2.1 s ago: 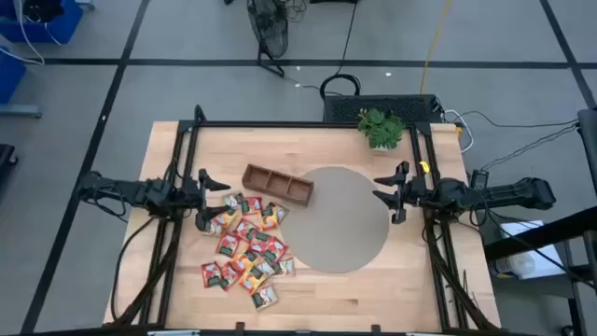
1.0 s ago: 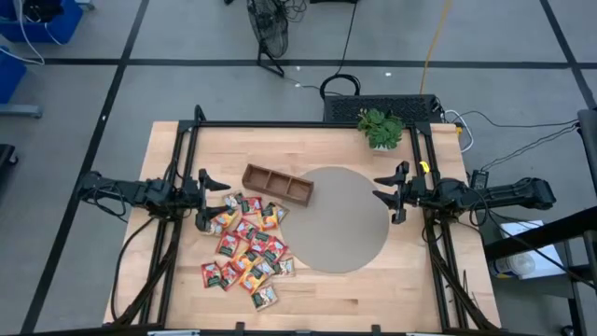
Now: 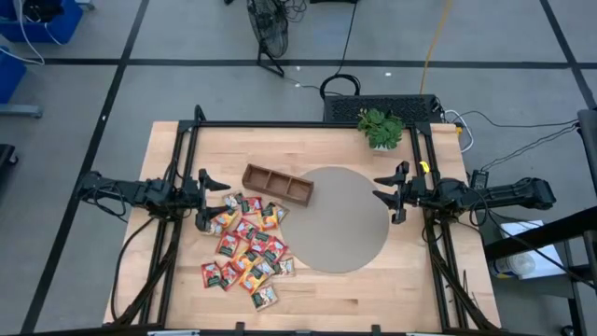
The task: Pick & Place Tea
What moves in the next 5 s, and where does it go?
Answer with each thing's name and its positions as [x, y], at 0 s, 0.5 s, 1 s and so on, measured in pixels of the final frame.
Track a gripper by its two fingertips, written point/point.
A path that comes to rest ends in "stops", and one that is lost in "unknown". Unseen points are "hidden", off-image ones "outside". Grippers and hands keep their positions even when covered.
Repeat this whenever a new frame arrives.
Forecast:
robot's left gripper: [233, 188]/[232, 208] [233, 188]/[232, 208] [233, 188]/[232, 208] [233, 188]/[232, 208] [233, 188]/[232, 208] [230, 181]/[231, 201] [229, 175]/[232, 192] [229, 190]/[239, 205] [204, 209]/[217, 222] [208, 209]/[222, 217] [212, 215]/[225, 222]

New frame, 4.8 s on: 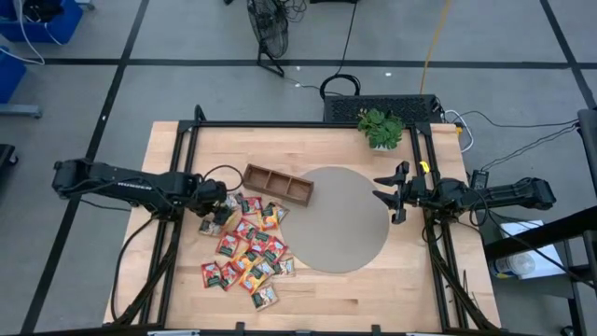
yellow tea packet: [225, 217] [225, 216] [225, 214] [237, 199] [251, 179] [260, 171] [264, 173] [263, 172] [260, 175] [259, 175] hidden
robot's left gripper: [210, 215]/[224, 222] [213, 214]/[226, 221] [218, 216]/[221, 218] [232, 208]/[232, 208] [248, 173]/[249, 174] [258, 171]/[258, 171] [260, 172]/[261, 173] [259, 171]/[261, 174] [257, 168]/[264, 176] [257, 160]/[264, 170] [260, 174]/[260, 174]

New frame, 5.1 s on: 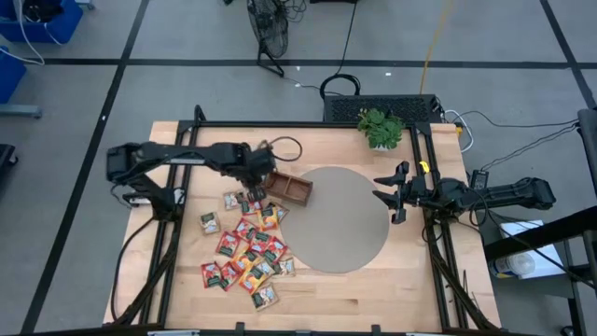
robot's left gripper: [259, 179]/[259, 180] [257, 183]/[257, 184] [256, 185]/[256, 185] [258, 181]/[258, 181] [258, 180]/[258, 180] [258, 179]/[258, 179] [259, 177]/[260, 178] [270, 204]/[273, 214] [271, 199]/[274, 212] [267, 202]/[271, 214] [266, 208]/[269, 219]

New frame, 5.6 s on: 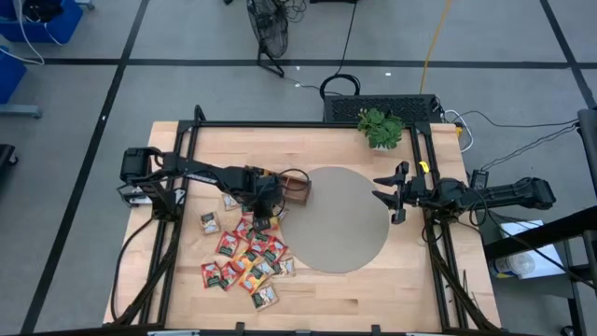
yellow tea packet: [270, 219] hidden hidden hidden hidden hidden [260, 179] [260, 172] stops
robot's left gripper: [267, 213]/[268, 218] [267, 216]/[267, 216] [269, 226]/[271, 234] [274, 224]/[278, 234] [272, 227]/[275, 237] [274, 231]/[274, 232] [254, 184]/[254, 184] [255, 176]/[255, 177] [253, 174]/[253, 177] [253, 173]/[254, 179] [253, 168]/[254, 178]

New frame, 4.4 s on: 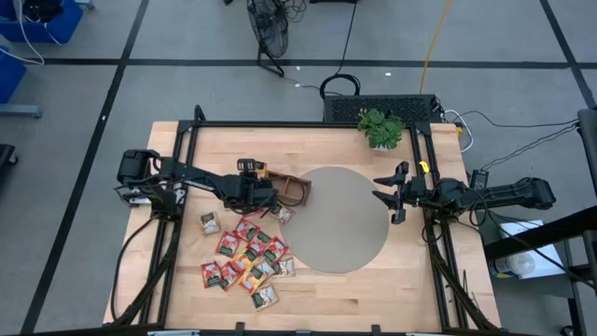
robot's left gripper: [253, 175]/[254, 180] [253, 169]/[254, 178] [256, 173]/[256, 176] [252, 180]/[252, 180] [256, 185]/[256, 185] [254, 182]/[254, 182] [255, 176]/[255, 176] [255, 177]/[255, 177] [256, 177]/[256, 177] [259, 210]/[259, 211] [256, 265]/[262, 279]

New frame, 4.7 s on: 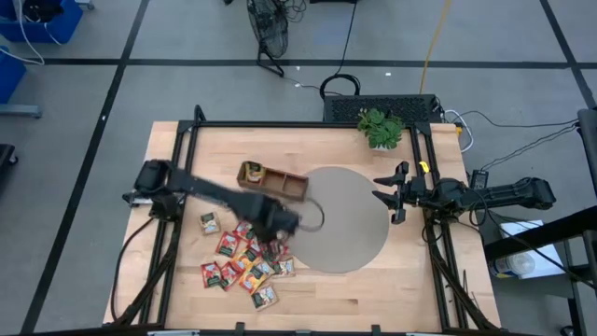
yellow tea packet: [253, 278] hidden hidden hidden hidden hidden hidden hidden hidden hidden [247, 167]
grey tea packet: [264, 298] hidden hidden hidden hidden [254, 306] stops
robot's left gripper: [266, 236]/[268, 241] [250, 267]/[258, 283] [243, 275]/[252, 287] [240, 279]/[249, 291] [242, 286]/[244, 289] [250, 292]/[251, 293] [242, 282]/[250, 296] [239, 280]/[246, 292] [245, 277]/[246, 278] [251, 206]/[251, 207] [259, 163]/[259, 164]

